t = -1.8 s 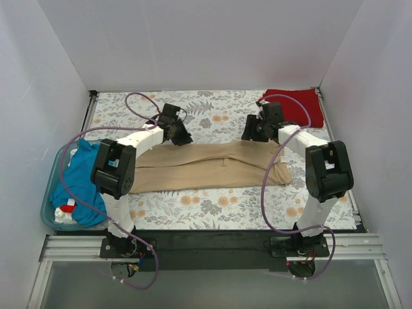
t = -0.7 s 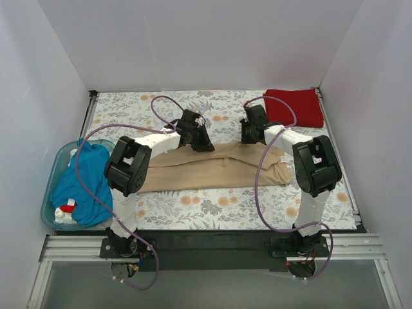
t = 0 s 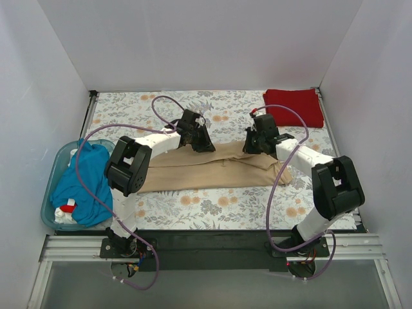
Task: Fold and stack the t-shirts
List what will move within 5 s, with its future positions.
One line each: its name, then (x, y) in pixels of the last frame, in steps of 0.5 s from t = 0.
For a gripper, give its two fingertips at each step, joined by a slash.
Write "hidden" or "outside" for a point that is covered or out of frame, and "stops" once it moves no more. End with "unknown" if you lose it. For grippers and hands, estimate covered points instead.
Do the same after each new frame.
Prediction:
robot's left gripper: (214, 151)/(216, 150) (216, 152)/(218, 152) (217, 154)/(221, 153) (229, 167)/(235, 168) (231, 170)/(236, 170) (233, 171)/(237, 172) (234, 169)/(236, 170) (234, 161)/(236, 162) (229, 157)/(231, 157) (231, 161)/(233, 161) (226, 176)/(229, 176)
robot's right gripper: (243, 150)/(243, 150) (233, 165)/(233, 165) (238, 160)/(248, 160) (256, 144)/(265, 145) (253, 145)/(261, 147) (253, 147)/(259, 148) (256, 149)/(256, 149) (260, 145)/(260, 145) (264, 160)/(264, 160) (266, 168)/(266, 168) (269, 176)/(269, 176)

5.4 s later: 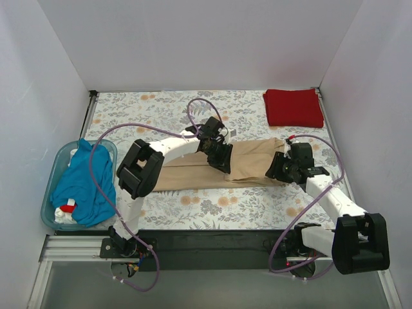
tan t-shirt: (212, 165) (211, 165) (211, 165) (211, 165) (210, 165) (210, 165) (210, 165) (205, 167) (199, 170) (200, 168) (202, 167)
robot's left gripper: (226, 172)/(230, 172) (190, 150)/(192, 149) (177, 149)/(179, 148) (166, 152)/(167, 151) (164, 152)/(165, 151) (163, 152)/(165, 150) (170, 152)/(174, 150) (171, 178)/(173, 178) (187, 193)/(189, 192) (229, 192)/(232, 191) (212, 150)/(216, 148)
robot's right gripper: (266, 174)/(275, 176) (241, 147)/(251, 148) (227, 142)/(229, 143) (230, 149)/(231, 149) (247, 147)/(247, 148) (270, 145)/(271, 146) (251, 141)/(260, 144) (240, 162)/(251, 163) (227, 138)/(238, 138) (205, 127)/(218, 124) (213, 121)/(229, 120)

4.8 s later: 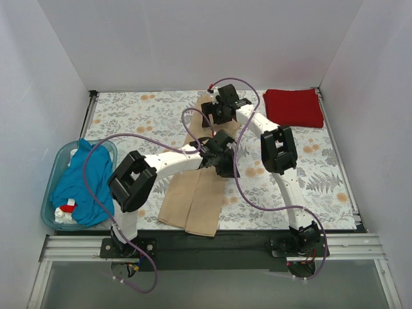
tan t-shirt: (202, 167) (202, 167) (202, 167) (205, 164) (211, 158) (211, 157) (211, 157) (211, 157) (210, 159) (209, 162) (208, 165)
robot's left gripper: (236, 176)/(239, 175) (200, 127)/(206, 125) (190, 119)/(197, 118) (195, 117)/(196, 117) (191, 113)/(197, 109) (174, 128)/(179, 125) (177, 194)/(179, 193) (182, 200)/(184, 199) (182, 210)/(183, 209) (181, 216)/(183, 215) (177, 221)/(179, 220)
robot's right gripper: (203, 126)/(217, 123) (226, 116)/(242, 117) (228, 133)/(240, 136) (232, 122)/(234, 123) (230, 105)/(242, 110) (238, 142)/(250, 145) (235, 189)/(245, 189) (233, 193)/(241, 193) (235, 200)/(243, 199) (236, 207)/(244, 207) (234, 218)/(243, 217)

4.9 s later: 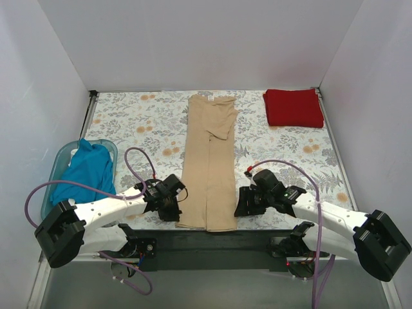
robot's left gripper: (177, 220)/(179, 219) (176, 224)/(178, 224) (176, 222)/(184, 219) (170, 220)/(178, 217) (171, 223)/(177, 221) (168, 223)/(174, 220) (174, 225)/(180, 222) (182, 225)/(185, 223) (184, 225)/(187, 223) (182, 226)/(185, 224) (179, 227)/(184, 224)
robot's right gripper: (235, 215)/(243, 214) (232, 225)/(241, 224) (230, 233)/(237, 233) (229, 233)/(236, 233) (229, 233)/(235, 233) (218, 216)/(225, 215) (199, 218)/(205, 215) (196, 227)/(202, 224) (198, 232)/(203, 228) (196, 232)/(200, 229) (199, 231)/(199, 231)

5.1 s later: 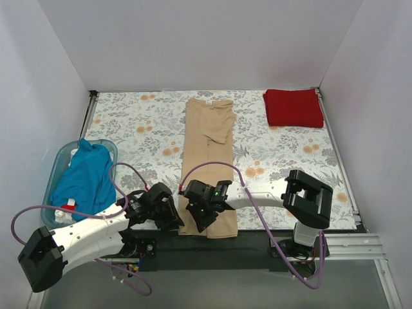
tan t-shirt: (209, 169) (208, 169) (208, 169) (208, 169) (208, 169) (208, 169) (208, 169) (208, 169) (208, 169) (209, 155) (209, 148)
robot's left gripper: (178, 227)/(184, 224) (172, 228)/(179, 224) (173, 227)/(178, 224) (172, 229)/(177, 227) (173, 229)/(177, 227) (173, 229)/(179, 225) (171, 232)/(178, 228) (175, 232)/(180, 229) (181, 222)/(182, 221) (185, 189)/(187, 188) (187, 162)/(189, 161)
robot's right gripper: (199, 231)/(199, 231) (200, 230)/(200, 230) (202, 233)/(204, 231) (213, 218)/(222, 214) (234, 230)/(243, 230) (232, 231)/(238, 232) (232, 231)/(236, 232) (231, 231)/(234, 232) (231, 230)/(231, 230) (225, 196)/(225, 196) (225, 171)/(225, 171)

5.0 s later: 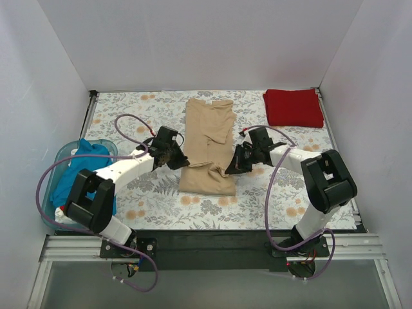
tan t-shirt: (209, 147) (209, 143) (209, 141) stops
robot's left gripper: (187, 163)/(189, 162) (187, 146)/(189, 145) (187, 144)/(188, 143) (178, 136)/(183, 131) (192, 142)/(193, 141) (191, 139)/(192, 138) (191, 129)/(195, 126) (187, 158)/(188, 157) (186, 174)/(187, 173) (184, 156)/(186, 154) (186, 142)/(188, 140)
robot's right gripper: (225, 172)/(225, 172) (227, 154)/(227, 154) (228, 147)/(229, 147) (233, 134)/(239, 138) (216, 147)/(218, 147) (225, 138)/(227, 138) (234, 133)/(236, 134) (220, 168)/(221, 169) (233, 179)/(234, 179) (238, 176)/(243, 177) (236, 182)/(241, 183)

